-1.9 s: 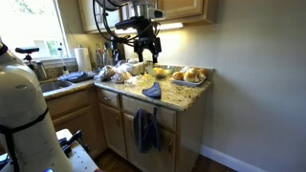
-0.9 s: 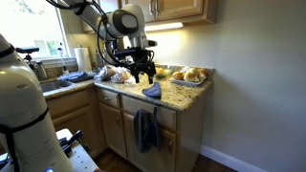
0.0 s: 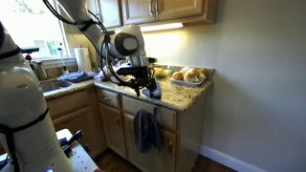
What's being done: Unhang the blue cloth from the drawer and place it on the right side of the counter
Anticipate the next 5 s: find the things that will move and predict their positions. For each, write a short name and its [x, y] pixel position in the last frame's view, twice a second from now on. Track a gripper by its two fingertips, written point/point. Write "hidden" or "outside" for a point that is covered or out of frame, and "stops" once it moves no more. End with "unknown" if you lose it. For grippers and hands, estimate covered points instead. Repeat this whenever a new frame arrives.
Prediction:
gripper: [152, 97]/[140, 96] [154, 112]/[141, 110] [152, 116]/[139, 113] [152, 119]/[139, 117] [153, 123]/[140, 120] [154, 128]/[141, 126] [155, 127]/[142, 125] [162, 126]/[149, 125] [163, 130]/[151, 128] [165, 128]/[153, 126] [162, 132]/[153, 130]

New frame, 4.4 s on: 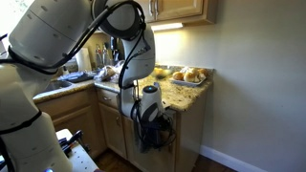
blue cloth: [153, 135] [153, 135] [153, 135] [153, 135] [152, 134] [151, 133] [150, 131] [149, 129] [148, 124] [148, 119] [148, 112]
gripper: [166, 127]/[153, 125] [162, 131]/[152, 129] [162, 130]/[159, 129] [161, 128]/[160, 128] [157, 129]/[156, 129] [160, 124]/[158, 124] [155, 123]/[154, 123] [153, 121]/[151, 121] [151, 116]/[149, 116] [150, 108]/[149, 108] [152, 99]/[151, 99]

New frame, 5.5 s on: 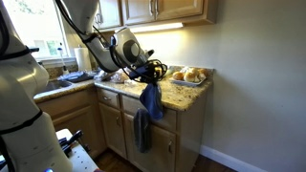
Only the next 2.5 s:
blue cloth: [152, 100] [156, 89] [159, 86] [159, 91] [159, 96] [159, 96]
gripper: [157, 85]/[156, 85] [160, 70]/[159, 70] [163, 70]/[162, 70] [167, 75]/[166, 75] [170, 73]/[165, 77] [170, 69]/[161, 76]

